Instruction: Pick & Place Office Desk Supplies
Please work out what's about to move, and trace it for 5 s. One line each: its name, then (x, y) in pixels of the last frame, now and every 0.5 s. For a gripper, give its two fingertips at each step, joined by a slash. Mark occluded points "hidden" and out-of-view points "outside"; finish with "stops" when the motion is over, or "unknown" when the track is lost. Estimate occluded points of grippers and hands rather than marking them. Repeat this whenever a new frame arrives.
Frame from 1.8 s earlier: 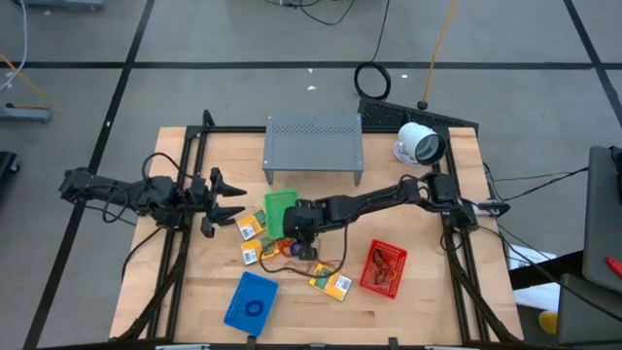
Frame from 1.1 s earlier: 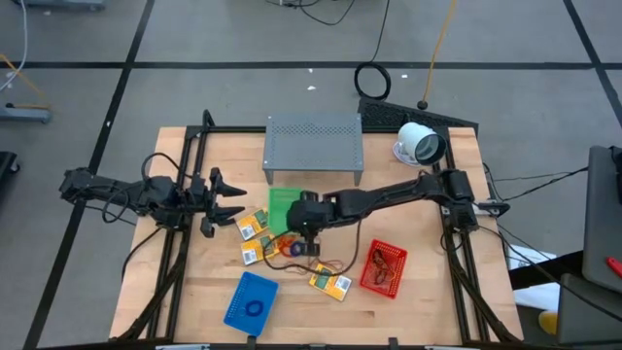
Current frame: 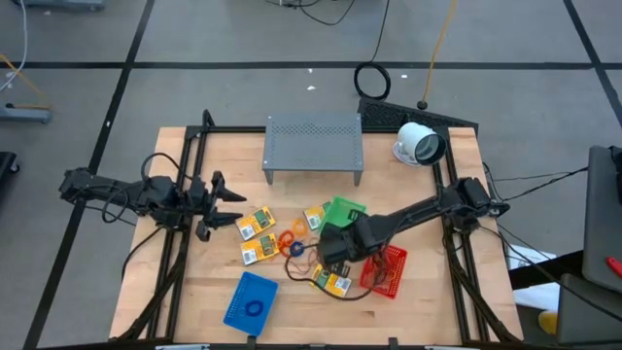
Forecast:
green plastic basket: (340, 222) (343, 231) (346, 237) stops
robot's right gripper: (343, 240)/(343, 240) (346, 250)/(346, 250) (345, 255)/(348, 248) (329, 249)/(333, 240) (289, 245)/(291, 236) (271, 240)/(272, 235) (262, 234)/(263, 229) (271, 247)/(271, 241) (274, 251)/(273, 245) (275, 245)/(274, 234) (278, 247)/(277, 234)

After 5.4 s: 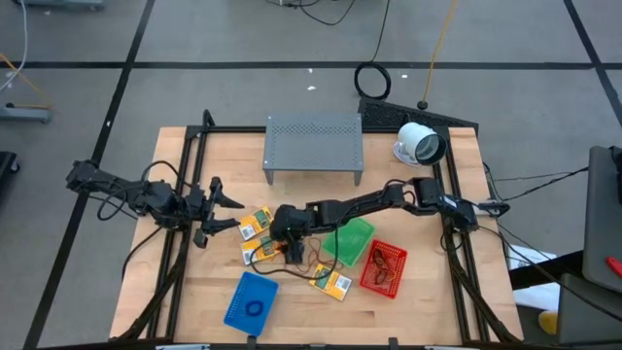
orange rubber band: hidden hidden hidden hidden hidden hidden hidden hidden hidden (341, 241) (377, 261)
robot's right gripper: (274, 250)/(273, 237) (274, 251)/(274, 238) (277, 252)/(276, 239) (277, 253)/(276, 243) (277, 252)/(276, 244) (277, 251)/(276, 246) (279, 256)/(279, 256) (277, 252)/(277, 252) (281, 246)/(281, 246) (340, 238)/(340, 238) (381, 260)/(381, 260)

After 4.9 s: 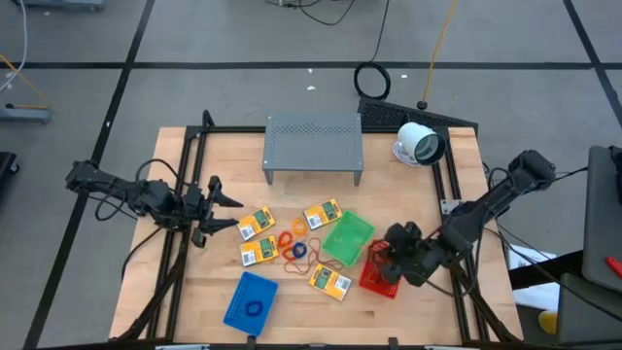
robot's left gripper: (243, 206)/(239, 222) (243, 205)/(238, 221) (243, 205)/(238, 221) (243, 205)/(238, 221) (245, 207)/(241, 223) (259, 215)/(257, 230) (282, 222)/(281, 237) (299, 229)/(299, 243) (313, 255)/(313, 270) (324, 268)/(328, 282) (314, 274)/(322, 283)
robot's right gripper: (379, 254)/(379, 254) (388, 269)/(388, 268) (382, 271)/(385, 264) (383, 265)/(384, 257) (397, 259)/(392, 247) (403, 252)/(400, 237) (407, 244)/(403, 232) (410, 218)/(408, 209) stops

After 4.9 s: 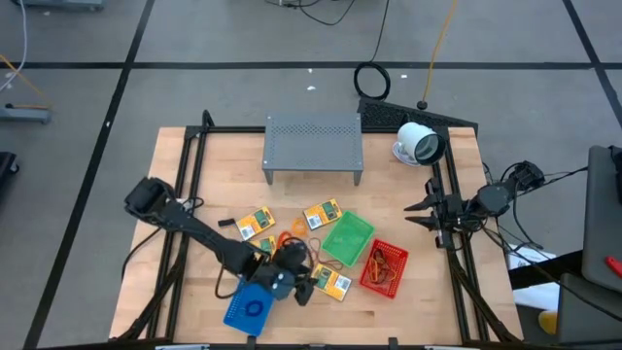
yellow stationery packet: (330, 282) (330, 282) (330, 282) (330, 282) (330, 282) (333, 283) (338, 291) (340, 280) (340, 256) (329, 241) (321, 213)
robot's left gripper: (313, 272)/(321, 282) (315, 270)/(324, 277) (314, 265)/(323, 273) (311, 268)/(320, 274) (317, 275)/(326, 281) (322, 276)/(325, 278) (325, 281)/(325, 281) (337, 281)/(337, 281) (339, 255)/(339, 255) (332, 242)/(332, 242) (318, 226)/(318, 227)

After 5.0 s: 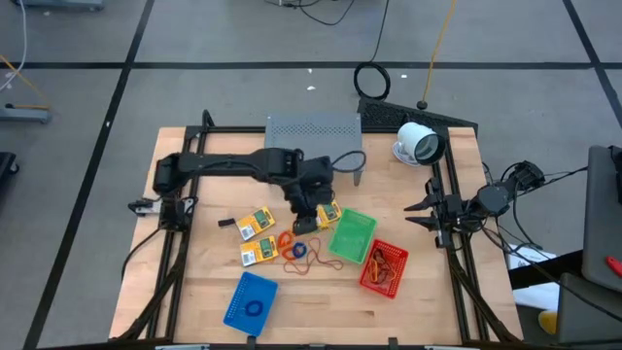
yellow stationery packet: (321, 213) (339, 231) (345, 236) (342, 245) (340, 249) (340, 247) (339, 245) stops
robot's left gripper: (318, 226)/(318, 227) (334, 223)/(334, 224) (340, 230)/(340, 230) (339, 245)/(339, 246) (332, 256)/(332, 256) (335, 246)/(335, 247) (339, 233)/(339, 234) (341, 221)/(342, 228) (328, 203)/(330, 213) (305, 218)/(305, 228) (285, 242)/(279, 250)

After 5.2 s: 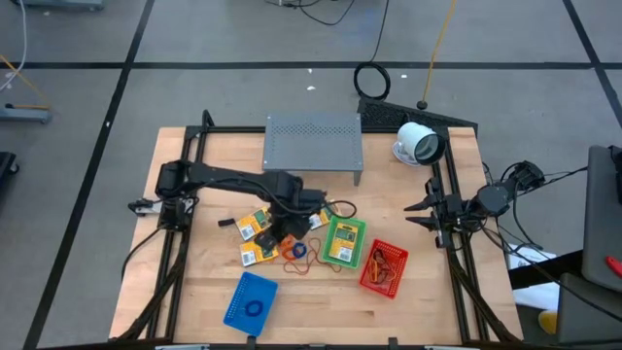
yellow stationery packet: (259, 250) (259, 250) (259, 250) (258, 254) (258, 257) (261, 257) (270, 255) (293, 251) (321, 253) (342, 236) (340, 234)
robot's left gripper: (282, 237)/(276, 245) (275, 239)/(269, 247) (275, 242)/(269, 249) (271, 244)/(265, 250) (267, 251)/(267, 251) (267, 248)/(267, 248) (272, 246)/(272, 246) (295, 246)/(295, 246) (318, 247)/(318, 247) (339, 227)/(339, 227) (336, 231)/(336, 231)

